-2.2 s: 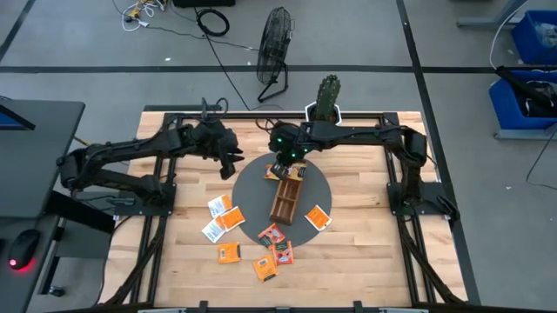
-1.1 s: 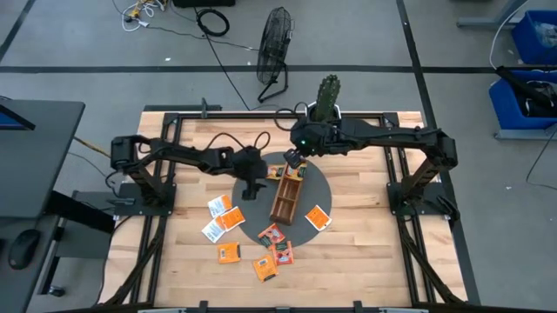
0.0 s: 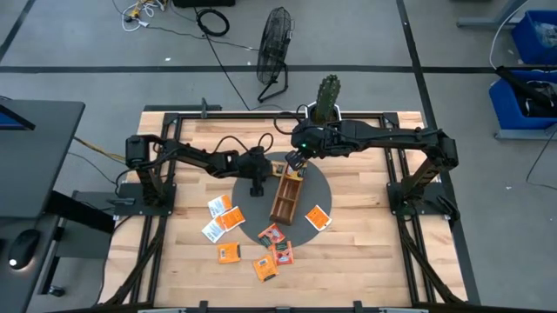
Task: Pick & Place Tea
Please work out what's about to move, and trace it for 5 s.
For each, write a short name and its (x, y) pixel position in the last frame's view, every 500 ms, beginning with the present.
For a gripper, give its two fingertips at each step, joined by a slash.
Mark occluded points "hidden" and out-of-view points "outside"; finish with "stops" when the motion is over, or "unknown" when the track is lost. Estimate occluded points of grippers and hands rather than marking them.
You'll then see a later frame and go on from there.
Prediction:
yellow and red tea packet: (276, 169) (275, 169) (274, 169) (275, 168) (278, 168) (278, 161) (275, 147) (268, 124) (272, 131) (270, 125) (269, 127)
robot's left gripper: (272, 173)/(272, 174) (266, 165)/(266, 167) (265, 168)/(264, 179) (269, 167)/(267, 177) (269, 170)/(269, 171) (271, 168)/(271, 168) (266, 149)/(266, 150) (263, 134)/(263, 134) (268, 141)/(268, 141) (263, 135)/(263, 135) (264, 137)/(264, 137)
robot's right gripper: (299, 146)/(300, 146) (299, 146)/(300, 146) (300, 144)/(300, 144) (300, 145)/(300, 145) (299, 147)/(300, 147) (299, 147)/(300, 147) (296, 144)/(296, 144) (287, 125)/(287, 125) (275, 129)/(282, 127) (282, 122)/(290, 120) (270, 127)/(276, 126)

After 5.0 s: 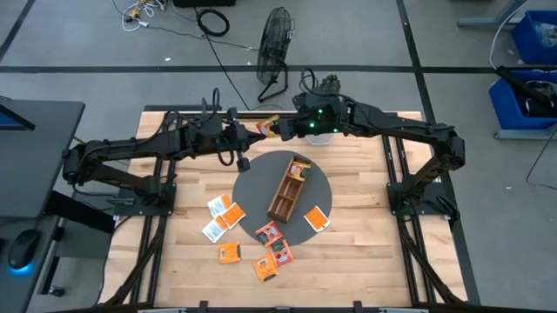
yellow and red tea packet: (269, 127) (283, 133) (298, 140) (303, 147) (301, 155) (299, 163) (298, 167) stops
robot's left gripper: (264, 137)/(264, 137) (264, 135)/(265, 137) (260, 130)/(261, 137) (237, 120)/(240, 126) (218, 117)/(220, 124) (216, 140)/(217, 145) (215, 151)/(216, 155) stops
robot's right gripper: (270, 127)/(276, 126) (275, 128)/(275, 128) (301, 134)/(301, 134) (318, 150)/(318, 150) (314, 160)/(314, 160) (307, 166)/(307, 166) (304, 165)/(304, 165) (305, 168)/(305, 168) (305, 168)/(305, 168) (302, 168)/(305, 169) (306, 162)/(311, 165)

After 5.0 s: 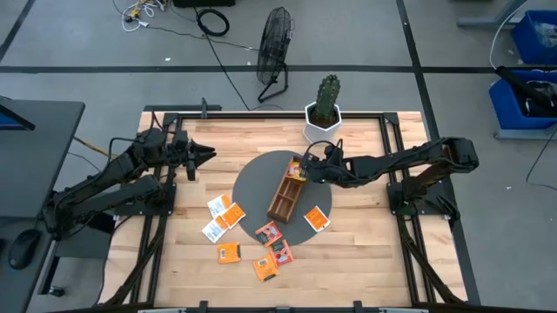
orange and white tea packet: (317, 219) (317, 219) (317, 219) (317, 219) (317, 219) (317, 219) (315, 218) (314, 219) (311, 202) (300, 172) (297, 153)
robot's left gripper: (215, 150)/(216, 154) (215, 150)/(216, 154) (215, 150)/(216, 154) (215, 150)/(216, 154) (215, 150)/(216, 154) (215, 150)/(216, 154) (215, 150)/(216, 154) (215, 145)/(216, 150) (215, 144)/(216, 149) (217, 136)/(219, 142) (229, 129)/(232, 142)
robot's right gripper: (306, 162)/(311, 165) (304, 181)/(310, 181) (315, 223)/(320, 220) (328, 231)/(333, 230) (328, 222)/(334, 222) (325, 223)/(330, 223) (326, 219)/(328, 219) (324, 219)/(324, 219) (320, 202)/(320, 202) (309, 172)/(309, 172) (306, 150)/(306, 150)

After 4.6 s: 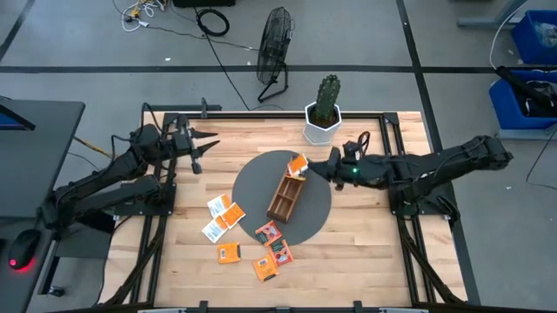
orange and white tea packet: (298, 165) (297, 150) (290, 143) (278, 143) (268, 143) (267, 142) (266, 142) (265, 146) (262, 161) (259, 170) (259, 171)
robot's left gripper: (219, 134)/(220, 141) (235, 131)/(237, 145) (256, 135)/(259, 149) (265, 136)/(267, 150) (266, 140)/(268, 155) (267, 139)/(269, 150) (270, 140)/(271, 140) (268, 149)/(268, 149) (262, 166)/(262, 166) (255, 179)/(255, 179) (255, 180)/(255, 180)
robot's right gripper: (308, 164)/(308, 164) (307, 147)/(307, 147) (293, 137)/(293, 137) (277, 137)/(277, 137) (278, 136)/(278, 136) (277, 136)/(277, 136) (277, 137)/(277, 137) (279, 137)/(279, 139) (286, 141)/(288, 139) (272, 155)/(274, 149) (261, 169)/(263, 160)

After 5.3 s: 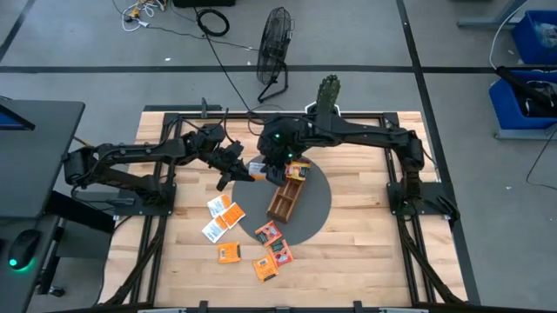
orange and white tea packet: (259, 171) (259, 172) (261, 166) (274, 157) (288, 157) (290, 167) (291, 177) (292, 183) (290, 185) hidden hidden
robot's left gripper: (254, 180)/(254, 180) (255, 178)/(255, 179) (257, 171)/(257, 174) (252, 146)/(252, 147) (235, 139)/(235, 141) (218, 145)/(218, 147) (217, 147)/(217, 149) stops
robot's right gripper: (261, 172)/(263, 164) (260, 172)/(260, 172) (264, 161)/(264, 161) (276, 153)/(276, 153) (295, 157)/(295, 157) (300, 179)/(300, 179) (298, 189)/(298, 189) (302, 184)/(302, 184) (300, 188)/(300, 188) (297, 187)/(300, 188) (293, 191)/(302, 192)

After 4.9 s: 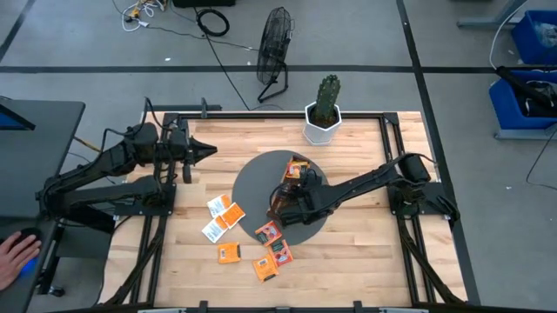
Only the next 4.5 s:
orange and white tea packet: (231, 216) (231, 216) (231, 216) (231, 216) (231, 216) (232, 214) (234, 213) (233, 210) (241, 202) (256, 189)
robot's left gripper: (217, 149)/(217, 151) (215, 158)/(215, 160) (216, 170)/(214, 180) (224, 196)/(218, 206) (228, 213)/(221, 223) (230, 216)/(224, 225) (229, 218)/(227, 222) (229, 218)/(229, 218) (239, 206)/(239, 206) (251, 190)/(251, 190)
robot's right gripper: (294, 190)/(302, 192) (291, 188)/(301, 186) (296, 182)/(306, 178) (308, 174)/(317, 169) (309, 175)/(318, 169) (310, 175)/(318, 168) (310, 175)/(318, 168) (308, 175)/(317, 169) (296, 178)/(303, 169) (286, 186)/(290, 174)

